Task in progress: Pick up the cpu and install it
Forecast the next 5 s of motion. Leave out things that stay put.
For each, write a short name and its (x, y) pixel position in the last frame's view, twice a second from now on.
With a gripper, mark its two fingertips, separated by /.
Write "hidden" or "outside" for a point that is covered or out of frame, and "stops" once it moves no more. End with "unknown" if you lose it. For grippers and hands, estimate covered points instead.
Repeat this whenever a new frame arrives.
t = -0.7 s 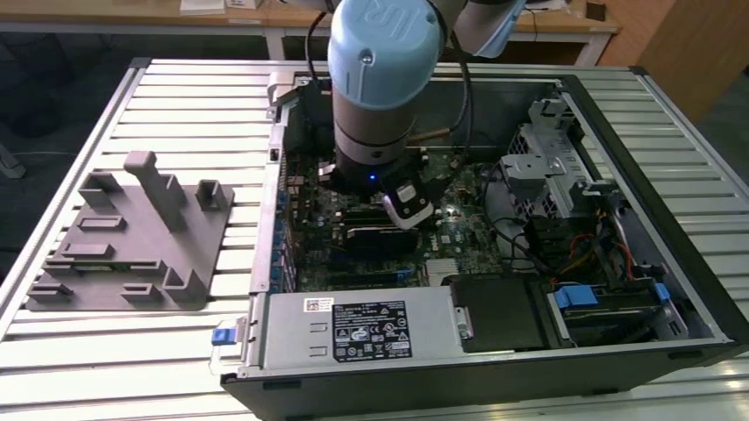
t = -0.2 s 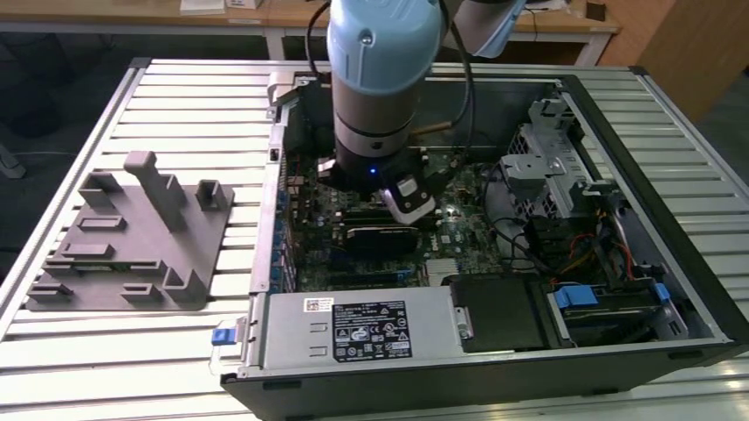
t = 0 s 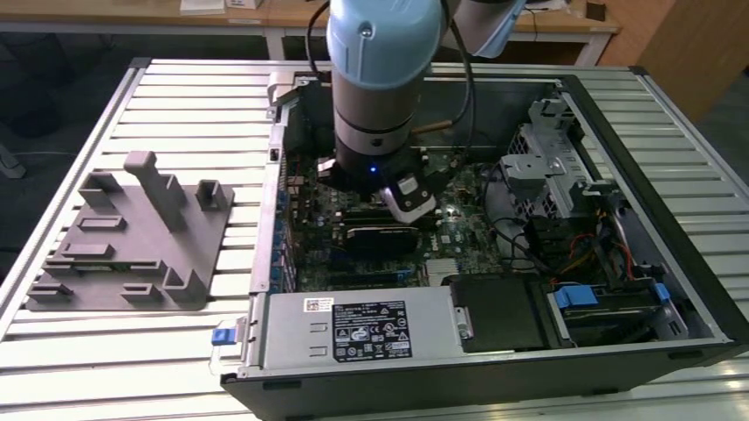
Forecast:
gripper: (364, 196)/(364, 196) (367, 201)/(367, 201) (374, 202)/(374, 202) (380, 200)/(380, 200) (385, 195)/(384, 195) (389, 190)/(389, 190) (393, 188)/(392, 188) (396, 187)/(396, 187) stops

